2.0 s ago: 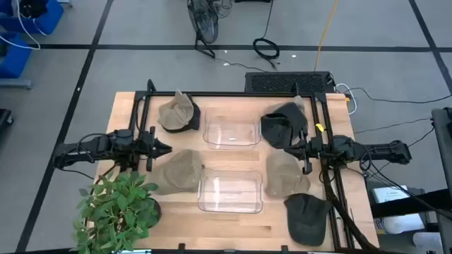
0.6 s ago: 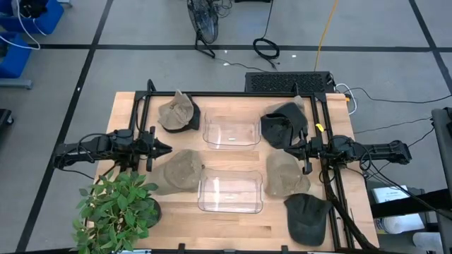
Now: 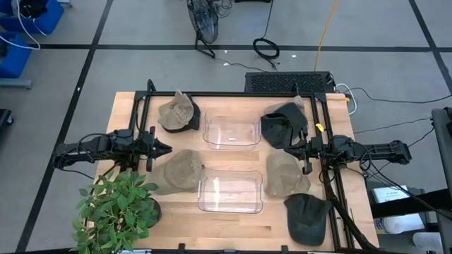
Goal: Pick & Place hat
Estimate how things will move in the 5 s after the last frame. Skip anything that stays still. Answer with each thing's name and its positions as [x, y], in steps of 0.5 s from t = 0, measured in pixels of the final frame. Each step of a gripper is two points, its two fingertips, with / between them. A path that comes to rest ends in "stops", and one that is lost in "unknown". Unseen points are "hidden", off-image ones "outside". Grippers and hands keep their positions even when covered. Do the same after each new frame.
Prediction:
robot's left gripper: [173, 149]/[173, 151] [173, 149]/[173, 151] [173, 149]/[173, 151] [173, 148]/[173, 151] [174, 145]/[174, 146] [180, 135]/[180, 135] [187, 114]/[188, 115] [186, 107]/[193, 113] [180, 107]/[191, 117] [172, 118]/[181, 128] [172, 119]/[179, 131]

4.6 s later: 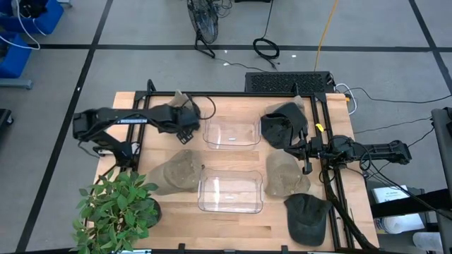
tan cap: [176, 111] [176, 111] [176, 111] [178, 110] [182, 104] [199, 103] [219, 111] [229, 125] stops
black cap: [182, 115] [182, 115] [182, 115] [182, 117] [186, 129] stops
robot's left gripper: [172, 119]/[181, 130] [172, 119]/[179, 131] [174, 121]/[177, 126] [172, 123]/[173, 124] [169, 104]/[169, 104] [177, 86]/[177, 86] [203, 100]/[203, 100] [217, 115]/[218, 116] [221, 119]/[221, 119] [222, 116]/[223, 117] [222, 117]/[226, 120]

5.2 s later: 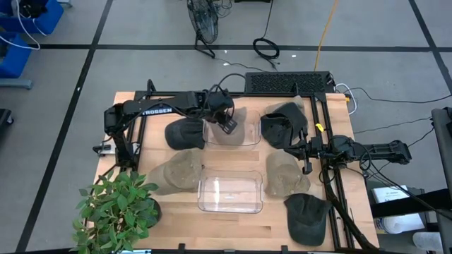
robot's left gripper: [223, 115]/[229, 120] [230, 105]/[237, 115] [219, 96]/[223, 101] [222, 133]/[223, 133] [218, 158]/[219, 159] [196, 148]/[196, 148] [192, 146]/[192, 146] stops
robot's right gripper: [283, 150]/[283, 150] [283, 150]/[283, 150] [283, 150]/[283, 150] [283, 150]/[283, 150] [283, 147]/[283, 147] [275, 128]/[275, 128] [276, 100]/[276, 100] [295, 126]/[295, 121] [297, 148]/[292, 137] [290, 143]/[285, 136] [290, 137]/[289, 136]

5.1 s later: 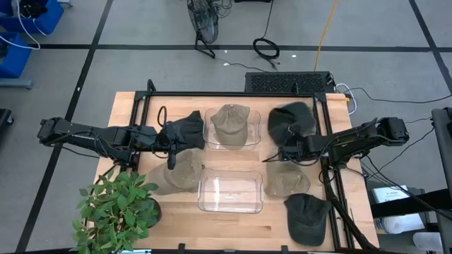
black cap: [290, 123] [292, 112] [275, 131] [257, 150] [242, 170] [234, 183] [231, 185] [233, 184] [234, 181] [233, 184] [234, 186]
robot's right gripper: [293, 134]/[293, 134] [296, 121]/[296, 120] [281, 115]/[281, 114] [265, 146]/[265, 146] [252, 174]/[252, 174] [243, 187]/[243, 186] [240, 192]/[240, 190] [241, 187]/[240, 182] [245, 176]/[245, 168] [249, 180]/[249, 173] [254, 171]/[255, 163]

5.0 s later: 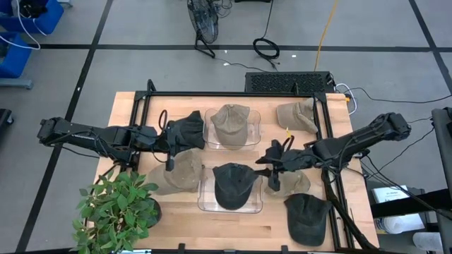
robot's left gripper: [193, 147]/[193, 147] [193, 142]/[193, 144] [198, 140]/[198, 142] [202, 142]/[206, 149] [193, 141]/[200, 150] [179, 145]/[181, 153] [177, 146]/[179, 154] [177, 146]/[179, 154] [176, 156]/[178, 163] [176, 167]/[177, 167] [170, 159]/[170, 159]
robot's right gripper: [254, 171]/[255, 163] [283, 159]/[284, 157] [292, 158]/[293, 158] [295, 158]/[295, 158] [290, 160]/[290, 160] [286, 157]/[286, 157] stops

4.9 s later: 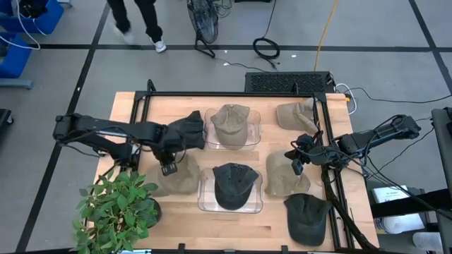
tan cap: [174, 175] [170, 147] [215, 124] [232, 121] [246, 118] [241, 118] [233, 124] [231, 125] [228, 124] stops
robot's left gripper: [170, 163]/[170, 163] [168, 138]/[168, 138] [204, 118]/[204, 118] [239, 109]/[239, 109] [235, 114]/[235, 114] [233, 114]/[234, 114] [220, 125]/[221, 125] [214, 125]/[220, 128] [207, 119]/[221, 125] [196, 107]/[205, 112] [190, 119]/[191, 119]
robot's right gripper: [284, 155]/[284, 155] [284, 153]/[284, 153] [284, 153]/[284, 153] [283, 153]/[283, 153] [283, 154]/[283, 154] [283, 154]/[283, 154] [282, 154]/[282, 154] [281, 153]/[281, 153] [281, 153]/[281, 153] [280, 146]/[280, 146] [281, 140]/[281, 139]

